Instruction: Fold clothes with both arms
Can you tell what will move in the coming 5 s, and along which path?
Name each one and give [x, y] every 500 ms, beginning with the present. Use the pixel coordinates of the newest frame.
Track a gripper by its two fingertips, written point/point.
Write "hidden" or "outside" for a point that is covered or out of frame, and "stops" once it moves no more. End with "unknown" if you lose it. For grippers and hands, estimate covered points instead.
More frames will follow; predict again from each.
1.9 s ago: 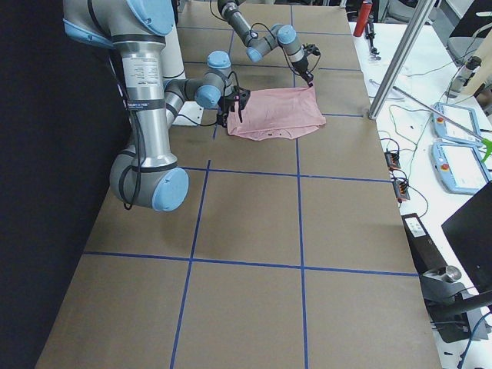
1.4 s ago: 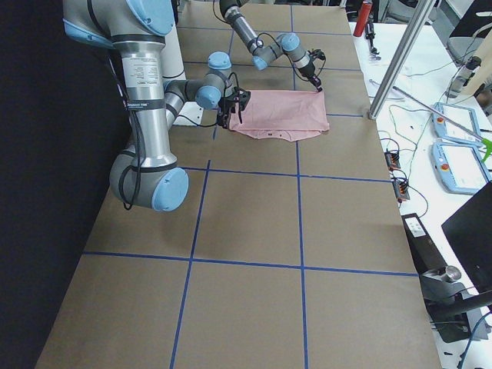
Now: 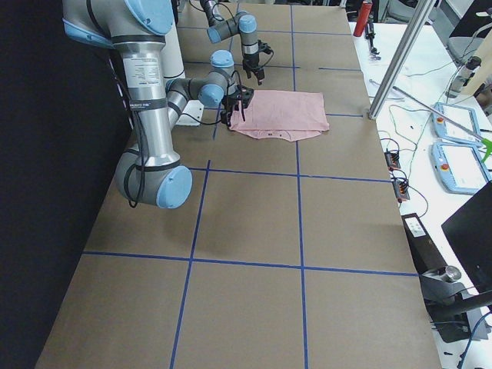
robot's left gripper: [250, 80]/[259, 87] [231, 87]/[241, 94] [228, 89]/[237, 96] [229, 91]/[236, 96] [232, 94]/[232, 94] stops
robot's right gripper: [237, 111]/[229, 126] [237, 111]/[230, 126] [238, 111]/[231, 126] [238, 111]/[231, 126] [238, 112]/[231, 126] [241, 113]/[234, 127] [246, 118]/[237, 129] [245, 123]/[235, 133] [241, 123]/[231, 133] [240, 123]/[230, 133] [238, 125]/[231, 132]

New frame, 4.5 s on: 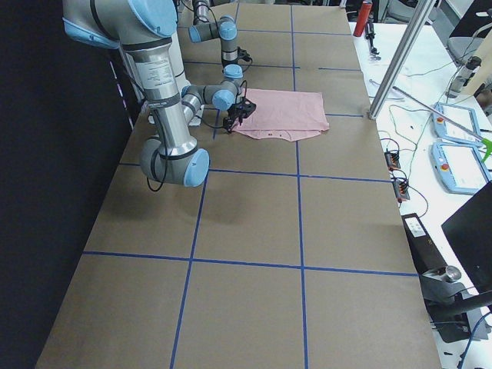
robot's right gripper: [240, 123]/[230, 133] [238, 125]/[231, 132] [238, 124]/[232, 130] [235, 126]/[235, 126] [235, 126]/[235, 127] [238, 123]/[230, 131] [238, 123]/[228, 133] [237, 125]/[230, 132] [235, 128]/[233, 129] [235, 126]/[234, 126] [234, 122]/[233, 122]

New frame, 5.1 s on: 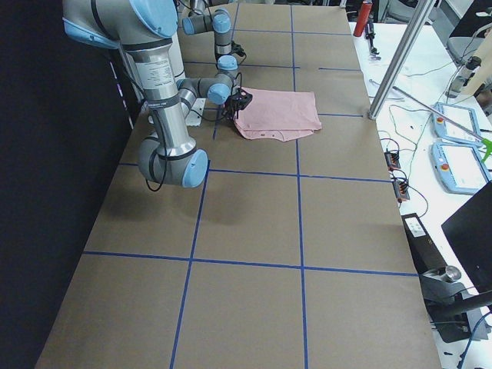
robot's left gripper: [224, 86]/[225, 86] [217, 81]/[217, 81] [230, 77]/[230, 77] [247, 77]/[247, 77] [259, 78]/[259, 78] [287, 77]/[293, 81] [291, 71]/[300, 77] [289, 70]/[299, 76] [302, 55]/[310, 61] [316, 20]/[320, 27] outside/[304, 8]
robot's right gripper: [232, 120]/[231, 120] [222, 113]/[221, 114] [235, 112]/[235, 113] [257, 113]/[257, 114] [269, 114]/[269, 114] [301, 113]/[298, 119] [317, 109]/[310, 123] [326, 109]/[320, 124] [346, 122]/[343, 139] [343, 168]/[347, 189] [300, 211]/[305, 236]

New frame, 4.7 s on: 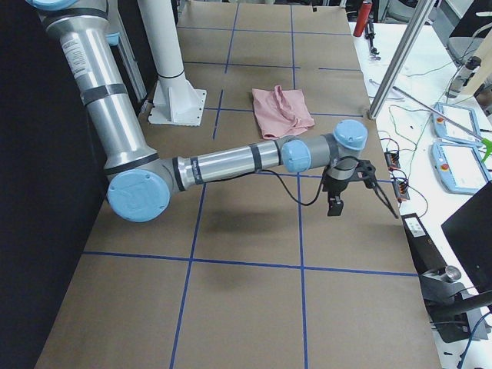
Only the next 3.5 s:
robot's left gripper: [313, 6]/[314, 15] outside/[296, 4] outside/[282, 2] outside/[278, 2] stops
robot's right gripper: [325, 192]/[330, 215] [284, 218]/[288, 243] [276, 222]/[280, 248] [275, 225]/[278, 251] stops

